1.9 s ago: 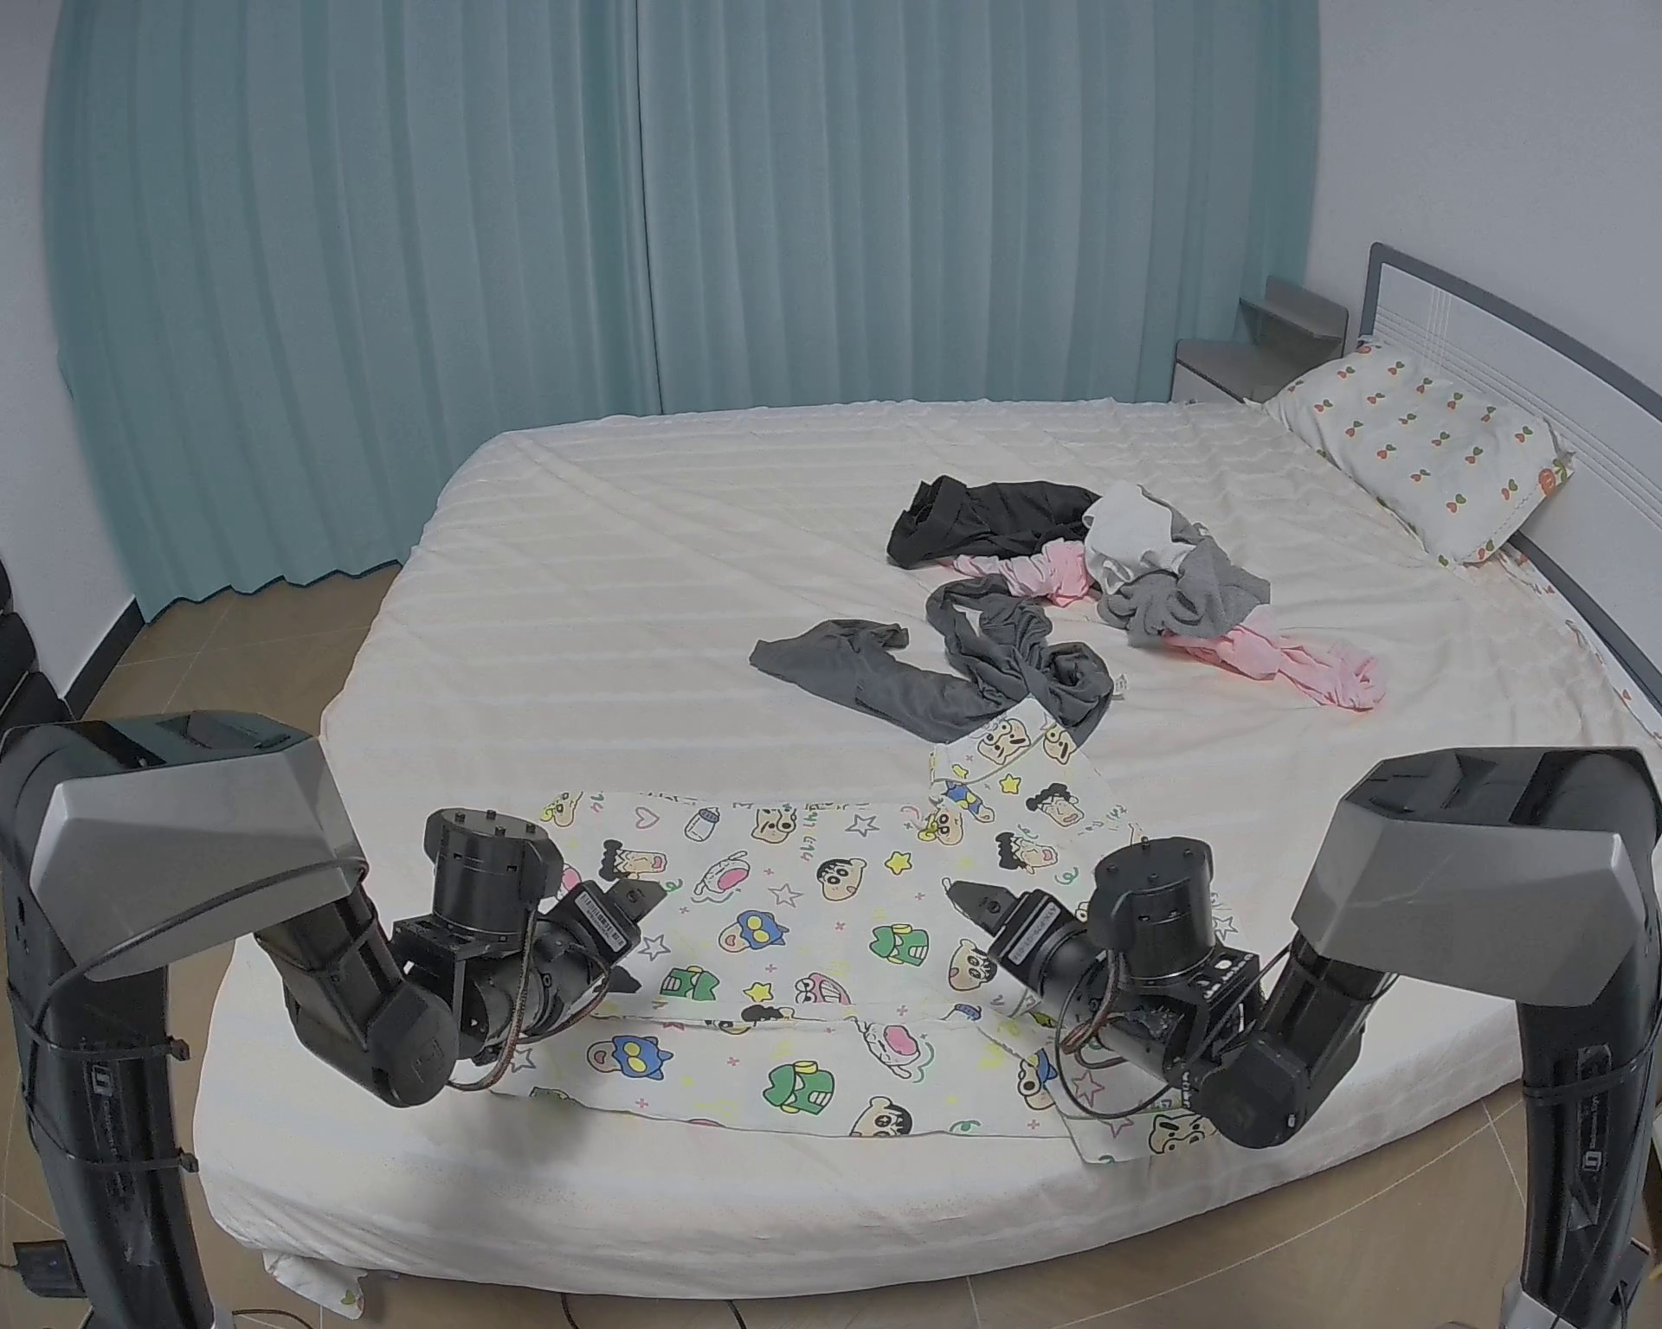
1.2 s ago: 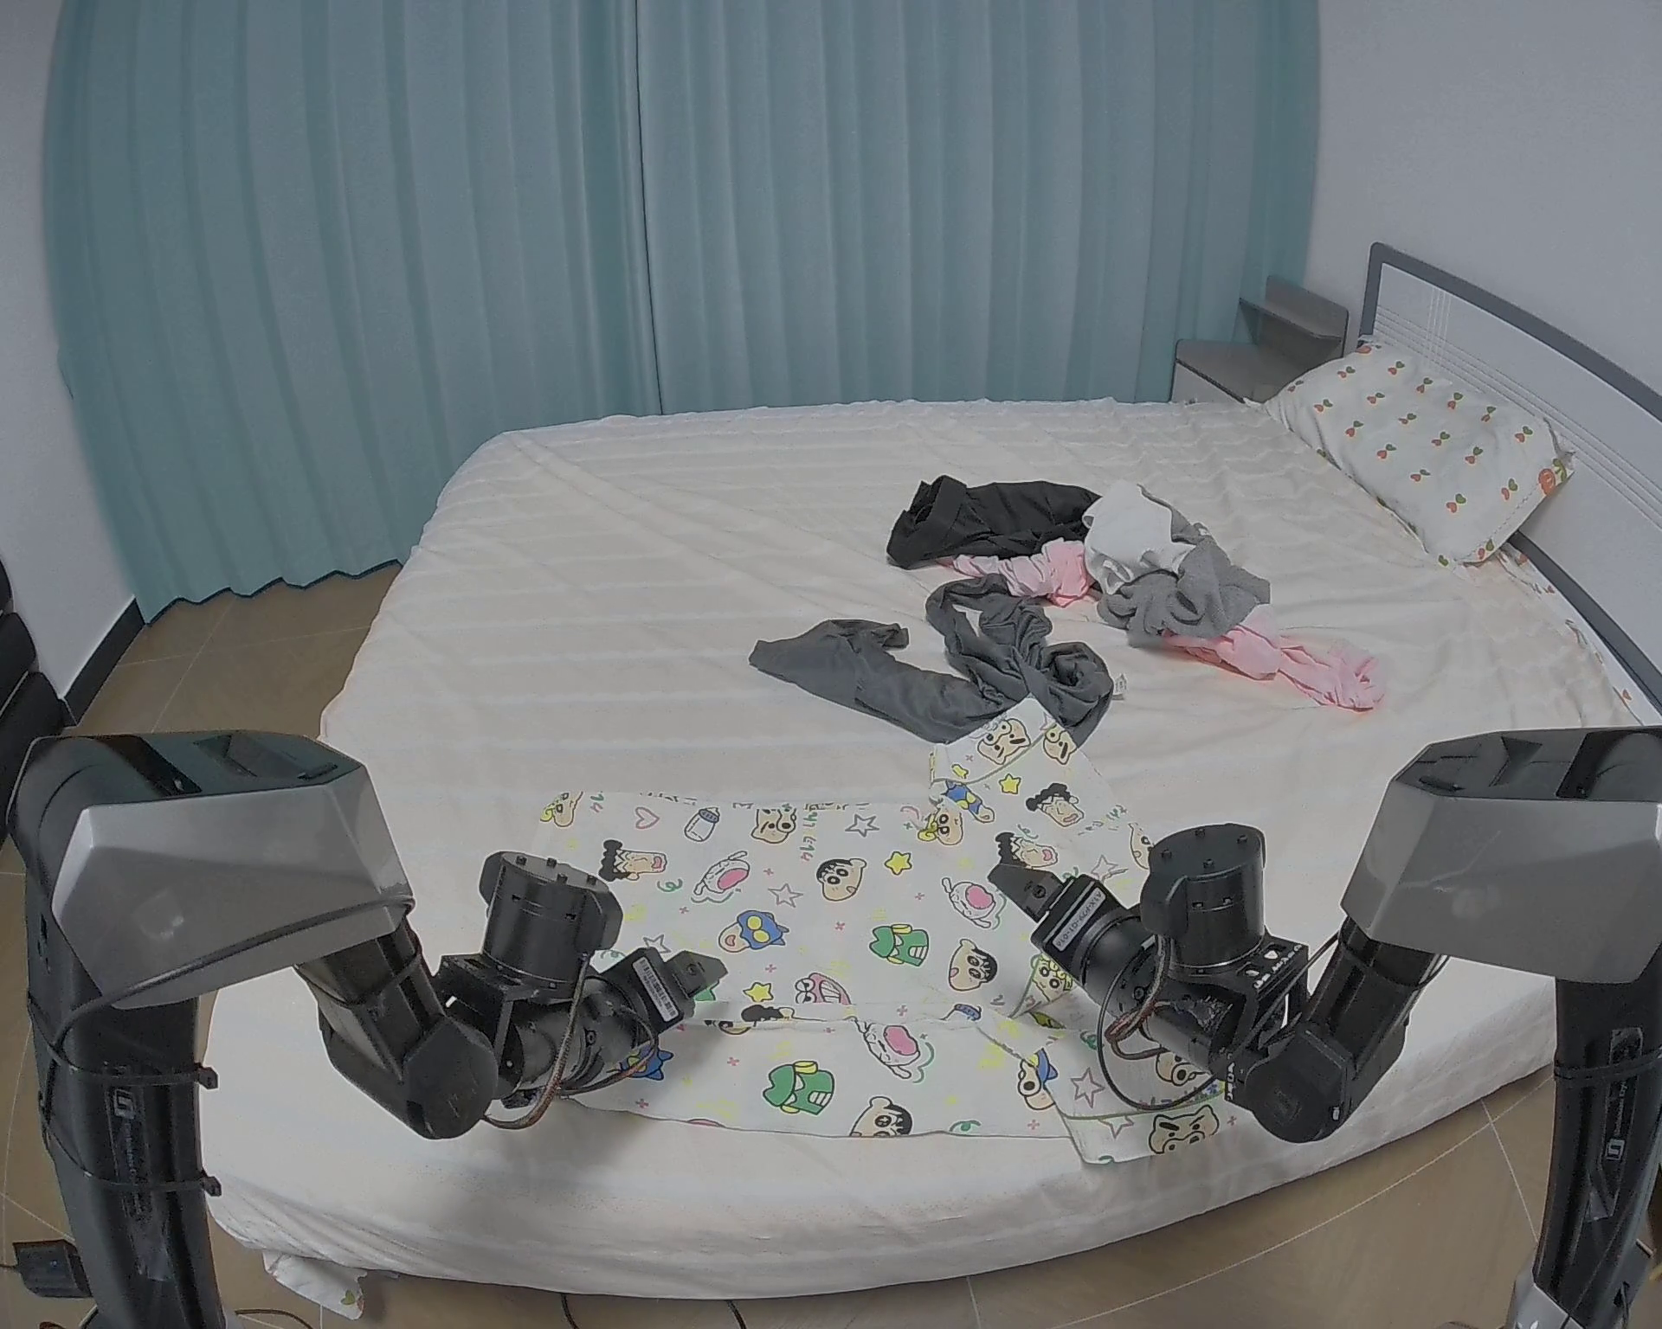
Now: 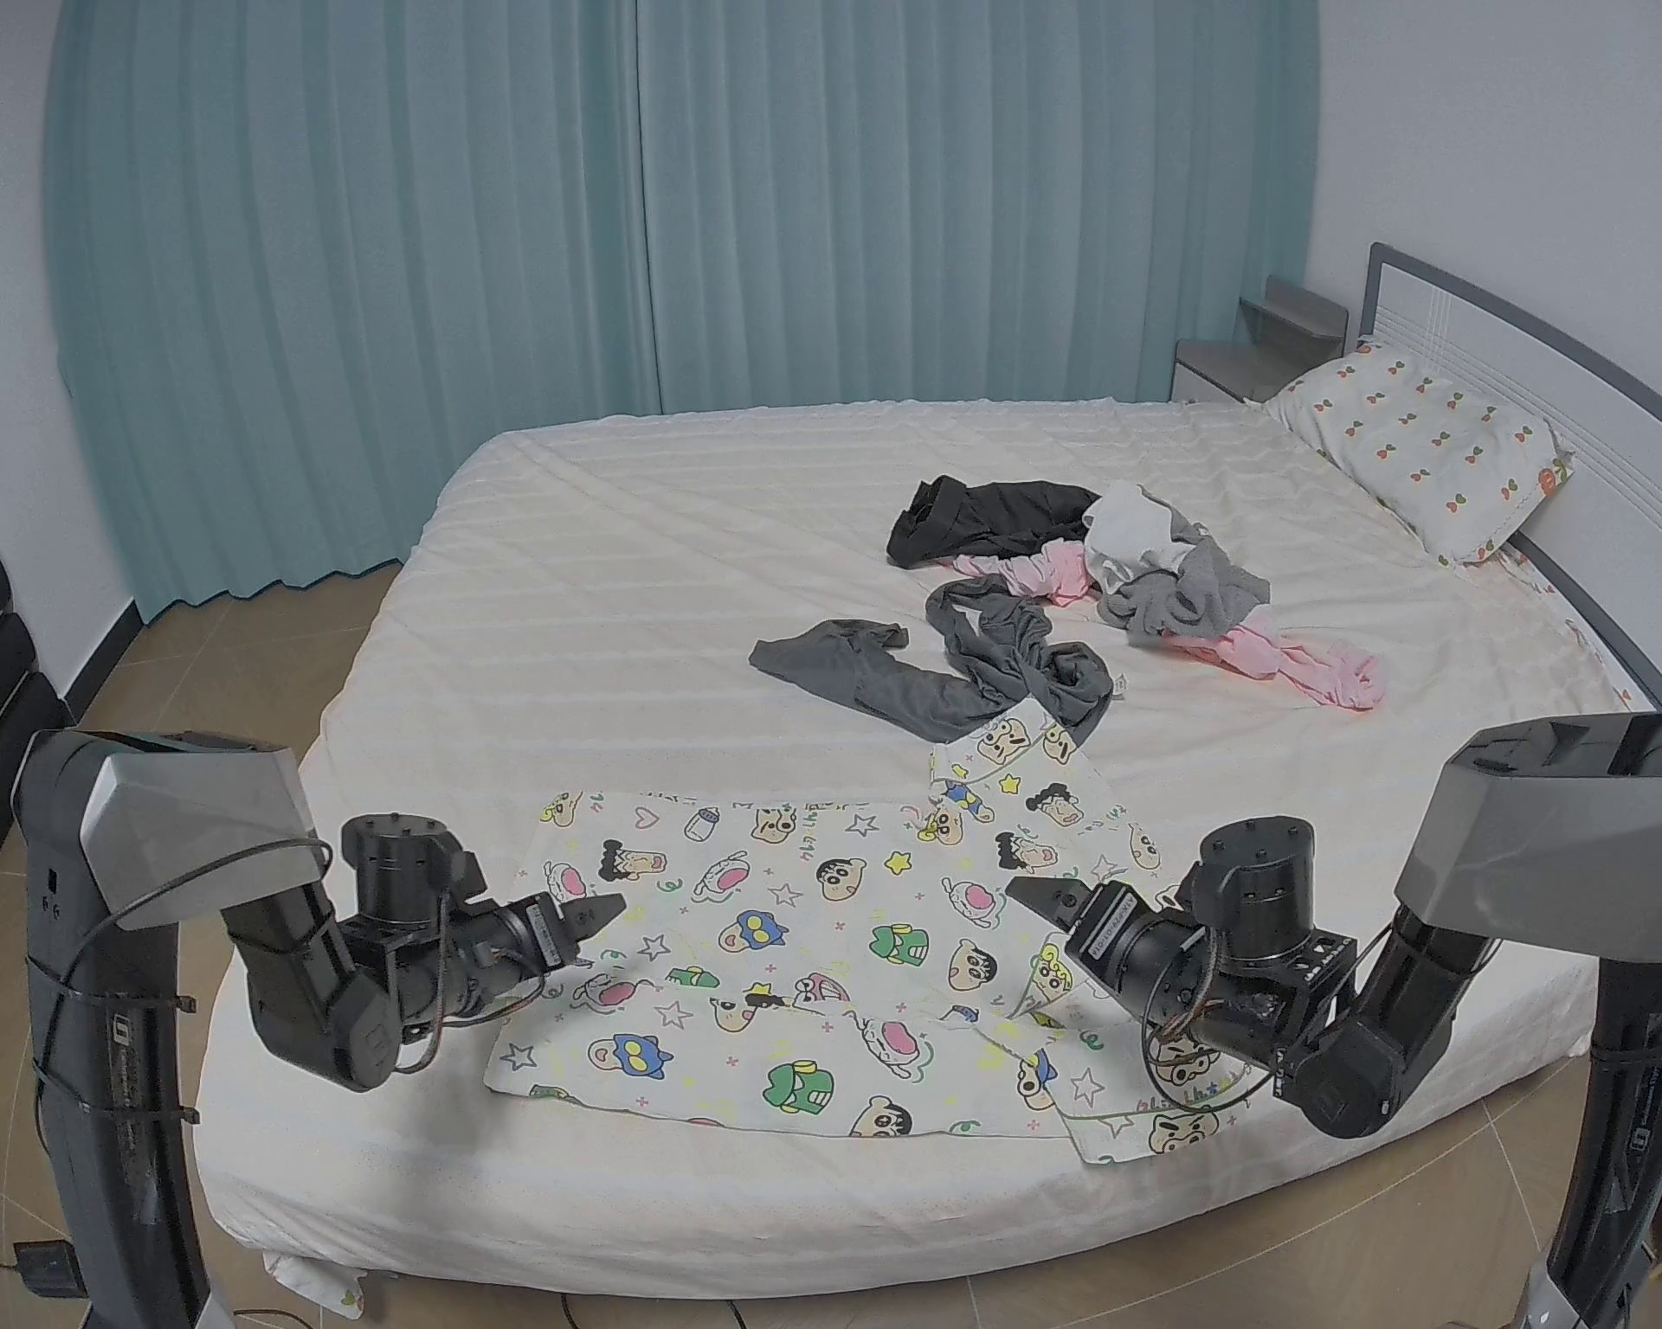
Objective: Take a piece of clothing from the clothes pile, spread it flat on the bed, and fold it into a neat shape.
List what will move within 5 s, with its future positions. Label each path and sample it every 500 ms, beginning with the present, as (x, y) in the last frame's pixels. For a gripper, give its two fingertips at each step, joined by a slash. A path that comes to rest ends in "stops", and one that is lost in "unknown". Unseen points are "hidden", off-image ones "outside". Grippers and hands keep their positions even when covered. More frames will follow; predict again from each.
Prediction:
robot's left gripper: (525, 940)/(612, 914) (484, 994)/(560, 1004) (506, 1030)/(581, 1044) (537, 1061)/(540, 1061) (521, 1080)/(524, 1080) (513, 1092)/(517, 1093) (502, 1099)/(505, 1099) (471, 1086)/(538, 1096) (473, 1074)/(541, 1075) (472, 1067)/(538, 1063) (472, 1066)/(538, 1062)
robot's right gripper: (1020, 888)/(1094, 959) (1045, 906)/(1119, 971) (1045, 912)/(1119, 976) (1045, 915)/(1120, 979) (1047, 919)/(1123, 980) (1048, 921)/(1124, 983) (1068, 923)/(1147, 979) (1116, 929)/(1199, 972) (1154, 989)/(1226, 1003) (1153, 1046)/(1214, 1041) (1179, 1038)/(1183, 1038)

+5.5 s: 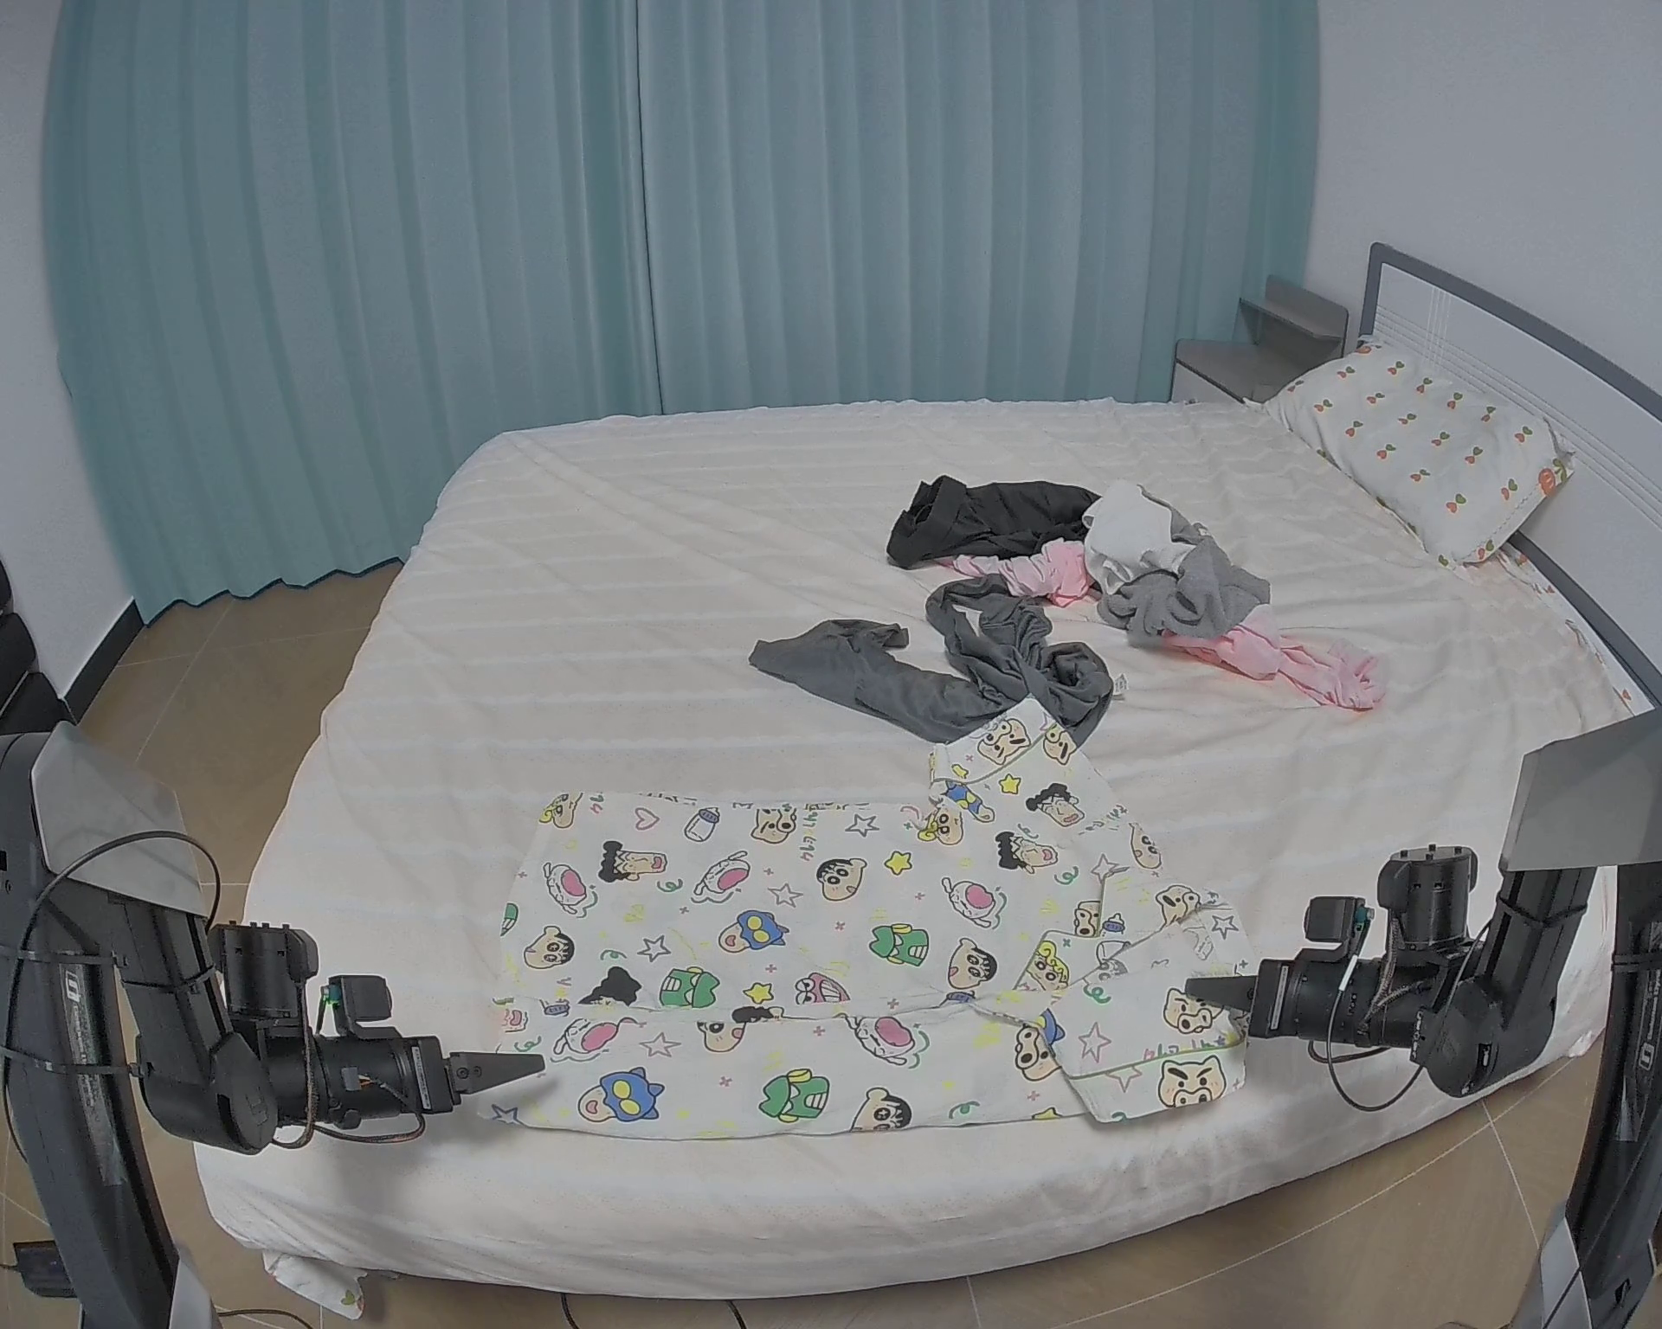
robot's right gripper: (1192, 979)/(1196, 979) (1174, 942)/(1199, 945) (1168, 942)/(1232, 960) (1142, 1053)/(1214, 1110) (1106, 1113)/(1195, 1157) (1082, 1118)/(1177, 1156) (1115, 1058)/(1202, 1100) (1114, 1021)/(1197, 1069) (1095, 1066)/(1177, 1118) (1142, 1052)/(1145, 1054) (1138, 990)/(1142, 993)

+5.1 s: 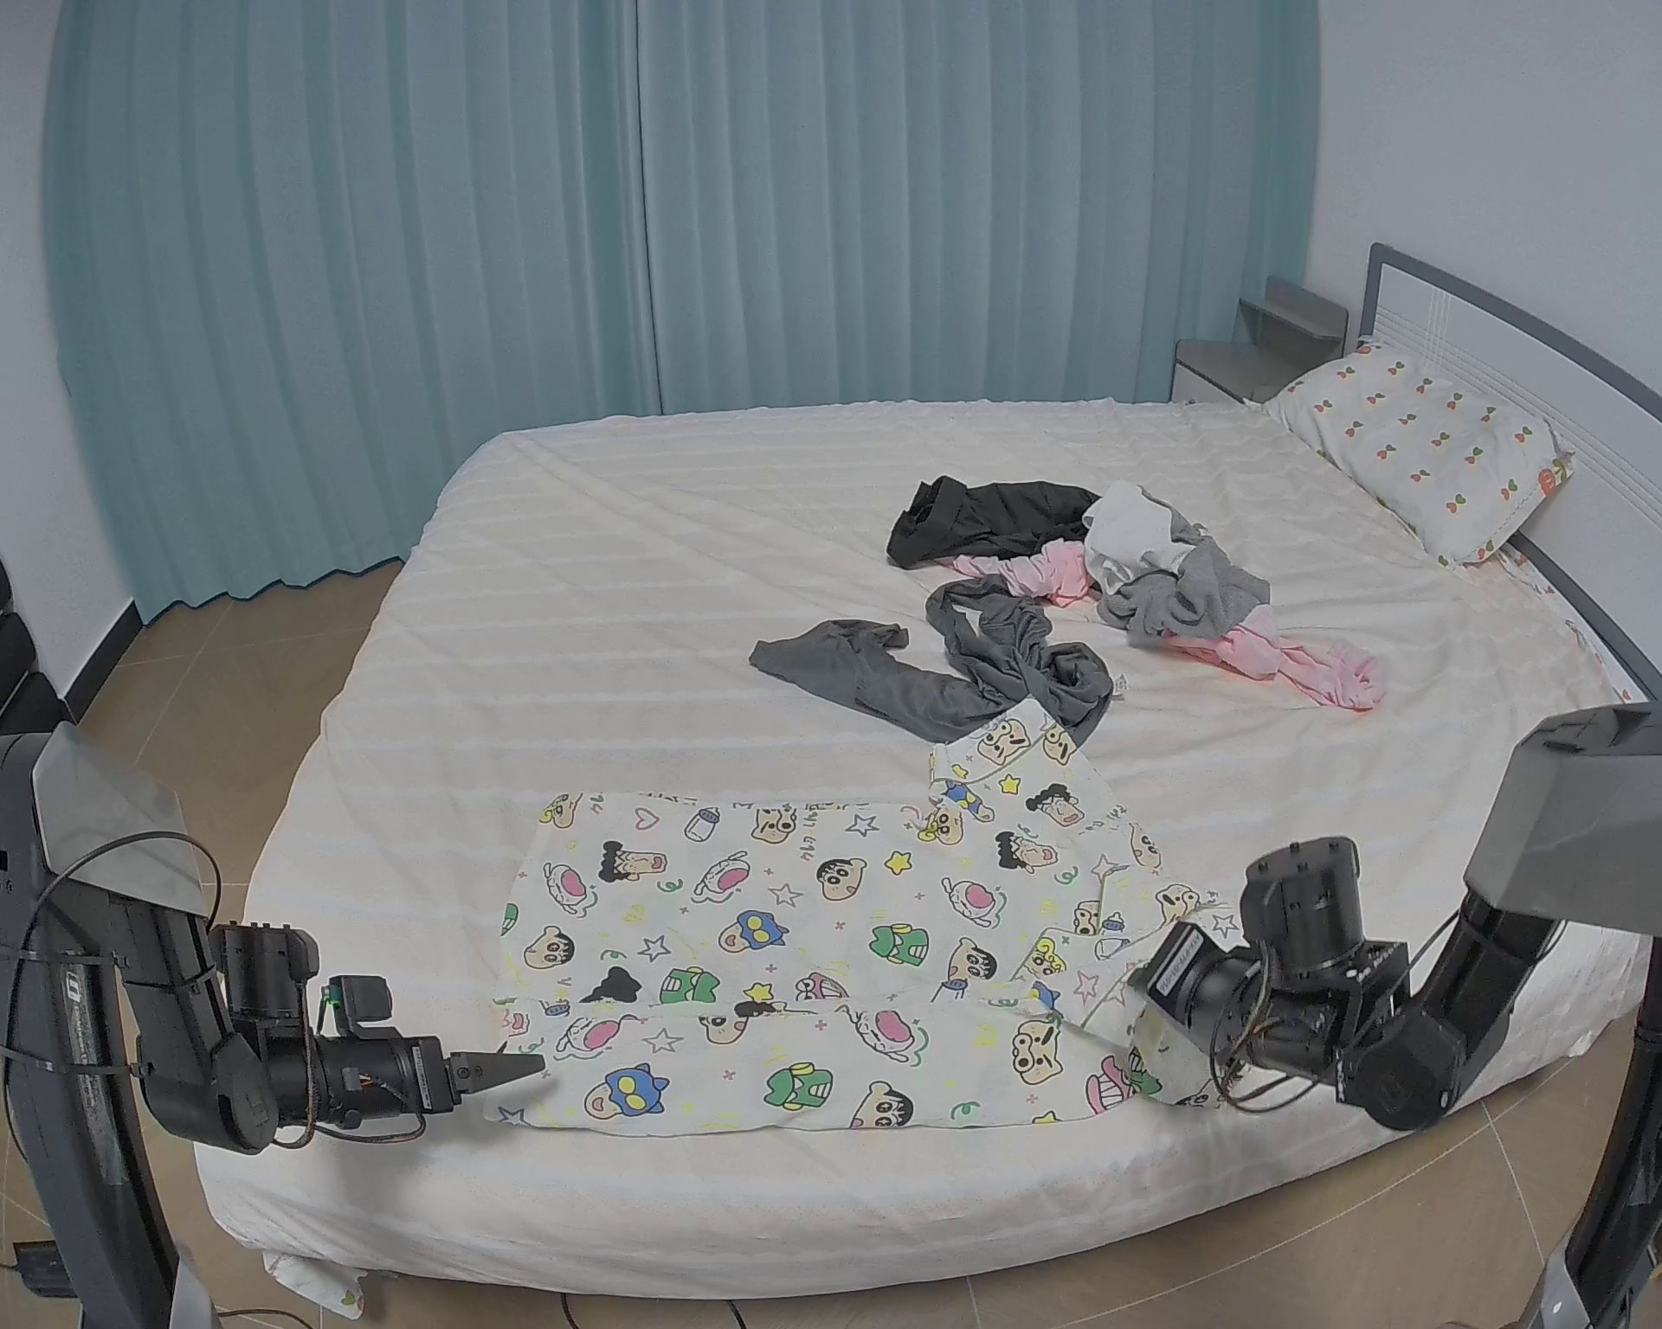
cartoon-print white pajama shirt: (873, 958) (873, 950) (873, 947) (873, 956) (873, 958) (873, 958) (873, 958) (873, 958) (875, 987) (880, 1063) (884, 1107)
robot's left gripper: (473, 1067)/(538, 1062) (473, 1067)/(538, 1062) (473, 1067)/(538, 1063) (473, 1067)/(538, 1063) (473, 1068)/(538, 1064) (473, 1067)/(538, 1063) (473, 1067)/(538, 1062) (468, 1026)/(519, 983) (469, 982)/(517, 939) (471, 976)/(520, 936) (466, 932)/(533, 898)
robot's right gripper: (1134, 962)/(1137, 965) (1134, 849)/(1137, 853) (1127, 846)/(1131, 849) (1132, 1002)/(1138, 1005) (1084, 1052)/(1190, 1103) (1076, 977)/(1174, 1041) (1080, 1010)/(1179, 1051) (1090, 934)/(1180, 994) (1151, 816)/(1200, 910) (1148, 841)/(1199, 932) (1133, 854)/(1185, 944)

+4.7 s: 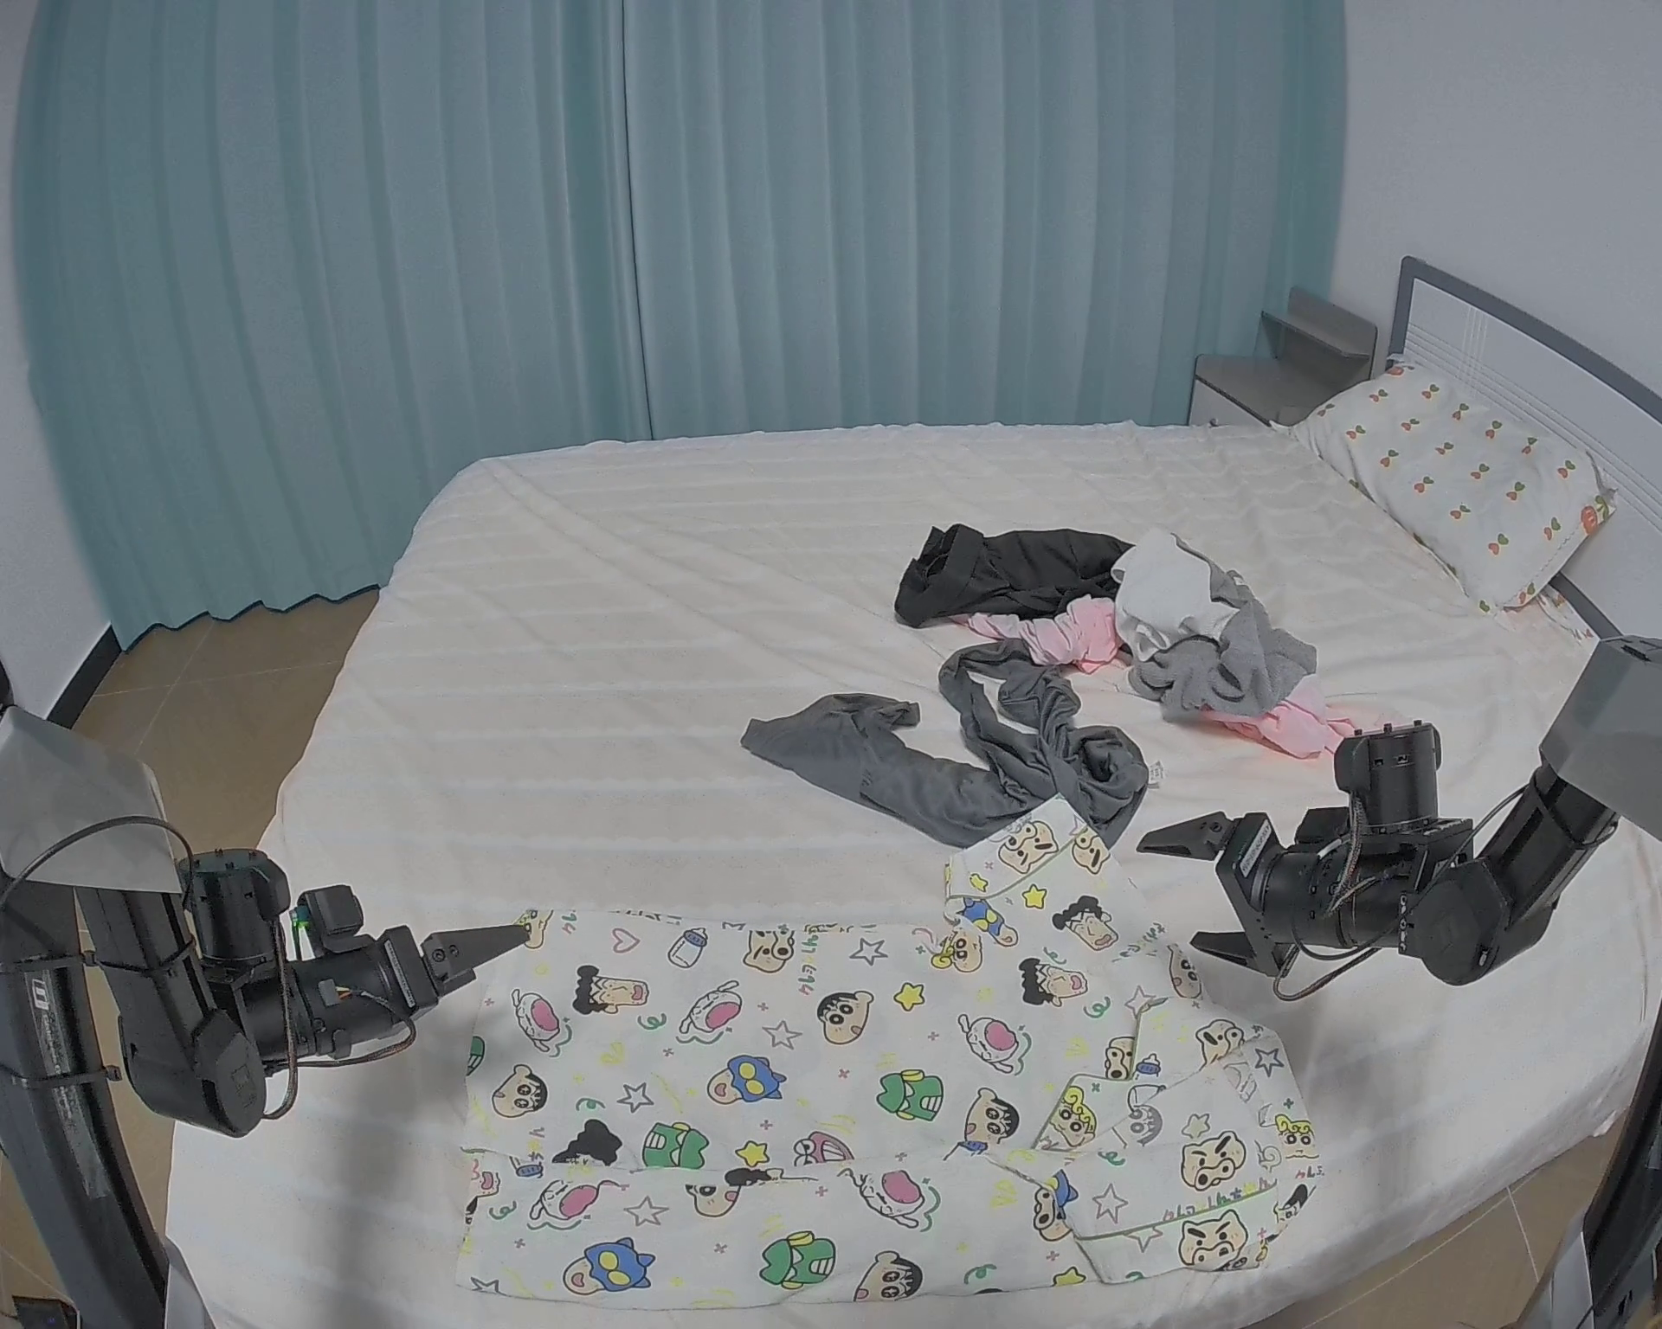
robot's left gripper: (470, 973)/(522, 935) (486, 944)/(561, 922) (484, 943)/(563, 930) (496, 987)/(573, 975) (550, 970)/(555, 970) (541, 956)/(545, 956) (529, 960)/(533, 959) (530, 963)/(533, 962) (530, 965)/(533, 964) (524, 945)/(527, 944) (518, 940)/(521, 939)
robot's right gripper: (1142, 848)/(1193, 938) (1124, 862)/(1179, 951) (1112, 877)/(1171, 963) (1109, 879)/(1168, 964) (1106, 875)/(1169, 955) (1102, 839)/(1178, 894) (1096, 874)/(1172, 896) (1050, 903)/(1122, 920) (1076, 902)/(1097, 909) (1097, 862)/(1100, 863) (1113, 868)/(1115, 869)

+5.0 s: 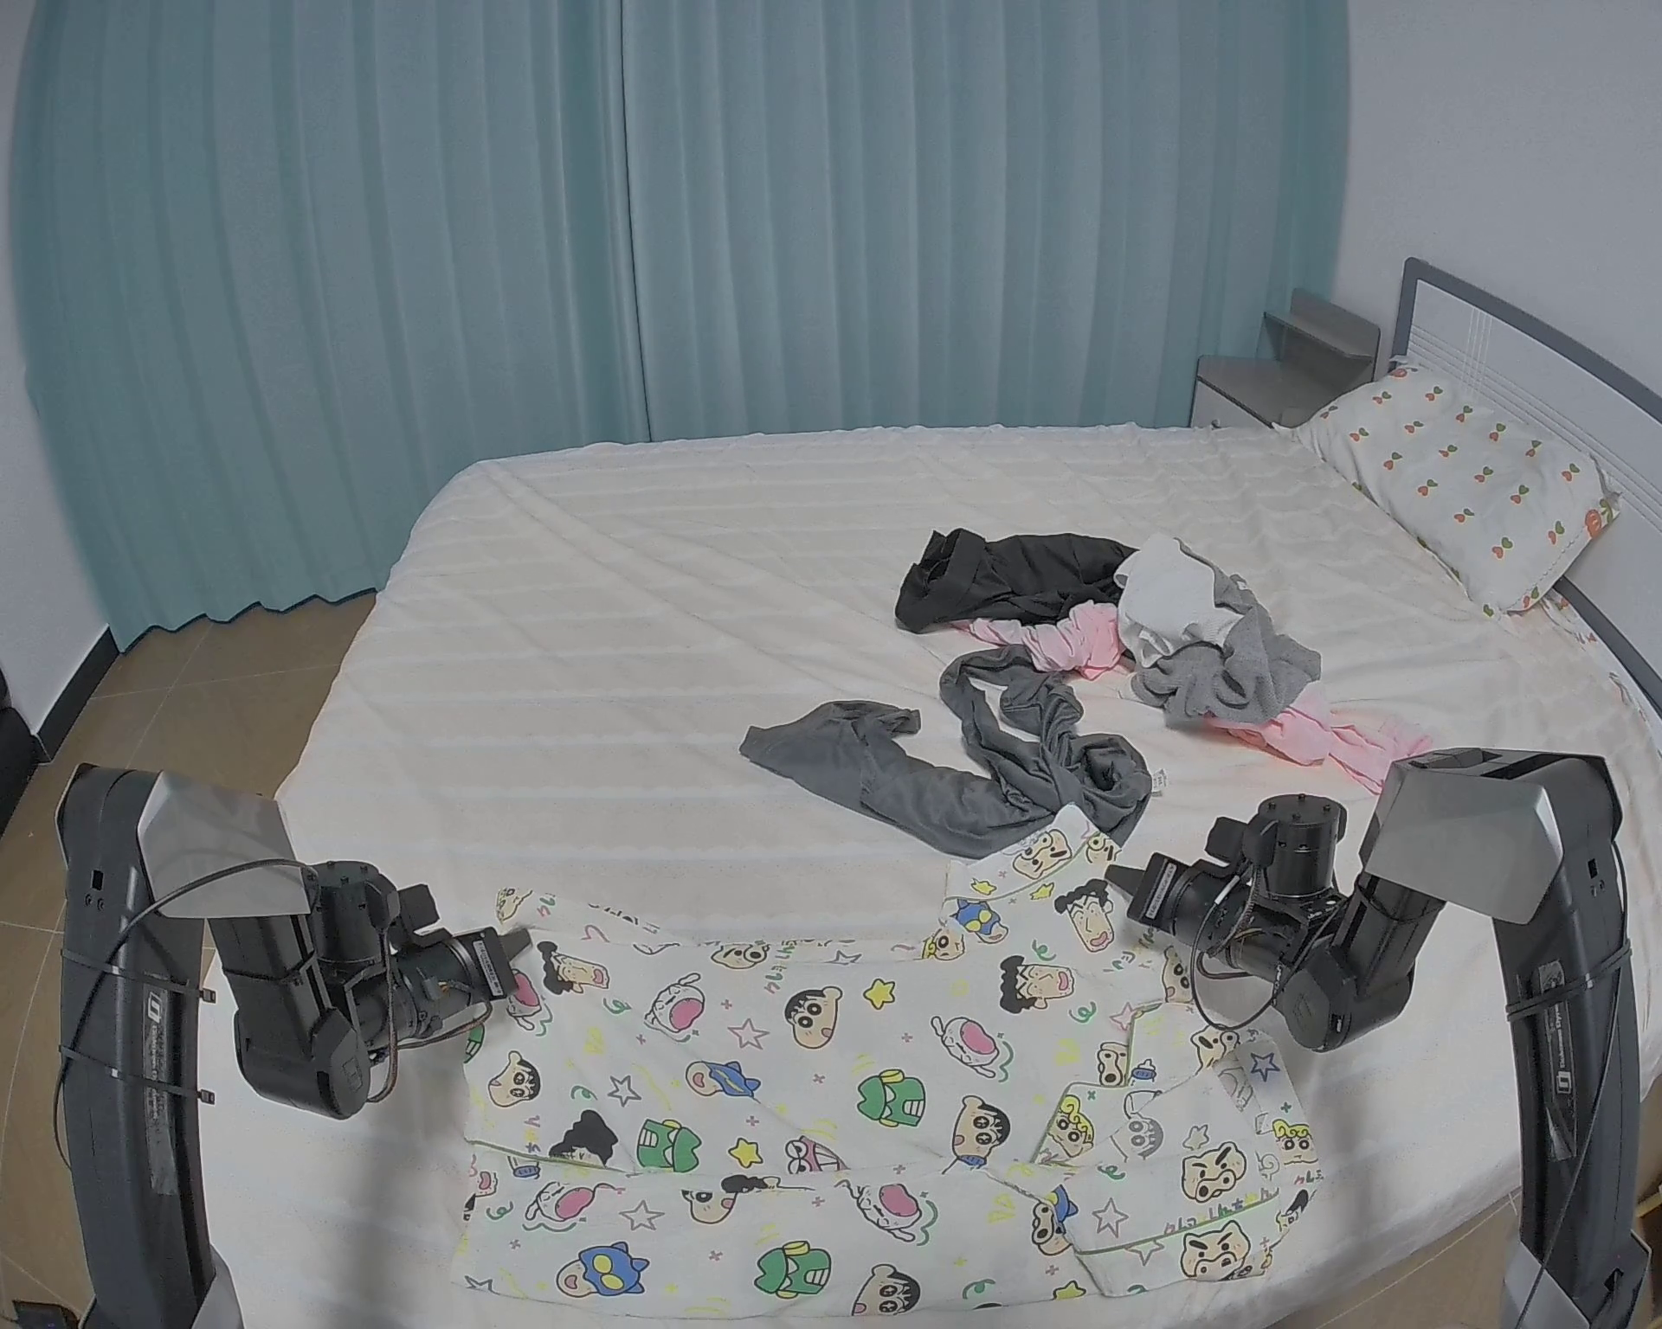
robot's right gripper: (1113, 868)/(1115, 869) (1122, 847)/(1125, 848) (1137, 838)/(1140, 840) (1140, 835)/(1142, 837) (1143, 869)/(1145, 871) (1094, 894)/(1160, 918) (1083, 922)/(1136, 932) (1129, 900)/(1132, 901) (1152, 933)/(1155, 933) (1129, 961)/(1141, 962) (1064, 975)/(1124, 976)

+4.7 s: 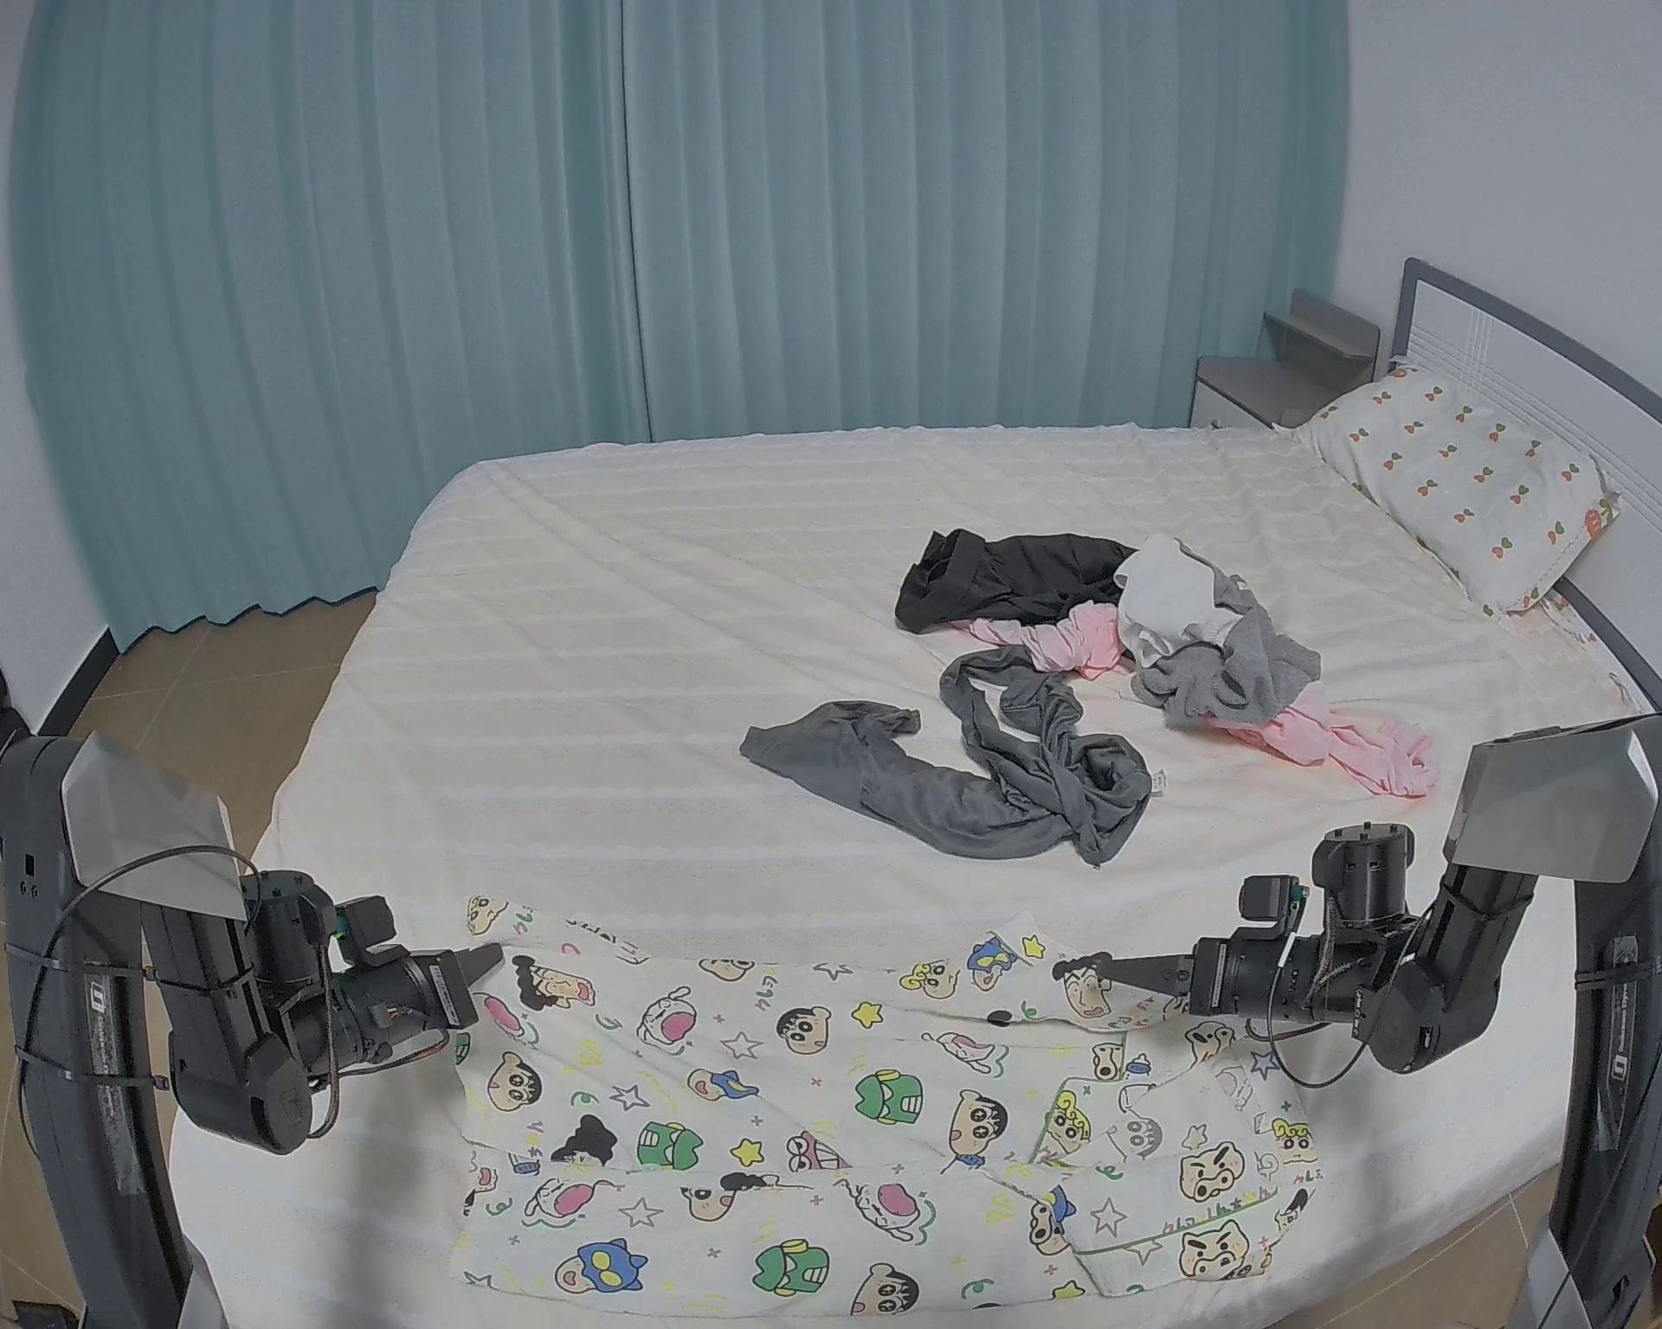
cartoon-print white pajama shirt: (875, 1124) (877, 1125) (878, 1129) (885, 1155) (890, 1176) stops
robot's left gripper: (492, 952)/(495, 952) (499, 955)/(502, 955) (498, 967)/(502, 967) (495, 1019)/(498, 1020) (488, 1101)/(492, 1102) (468, 1131)/(511, 1150) (410, 1117)/(478, 1135) (386, 1084)/(405, 1012) (436, 1076)/(452, 1000) (471, 1093)/(500, 1035) (517, 1069)/(572, 1012)
robot's right gripper: (1093, 966)/(1145, 966) (1052, 972)/(1104, 975) (1137, 979)/(1140, 979) (1172, 1034)/(1175, 1032) (1188, 1105)/(1190, 1103) (1200, 1142)/(1206, 1138) (1228, 1106)/(1293, 1067) (1208, 1013)/(1265, 1014) (1144, 1031)/(1204, 1036) (1170, 1028)/(1229, 1036) (1154, 1055)/(1217, 1051)

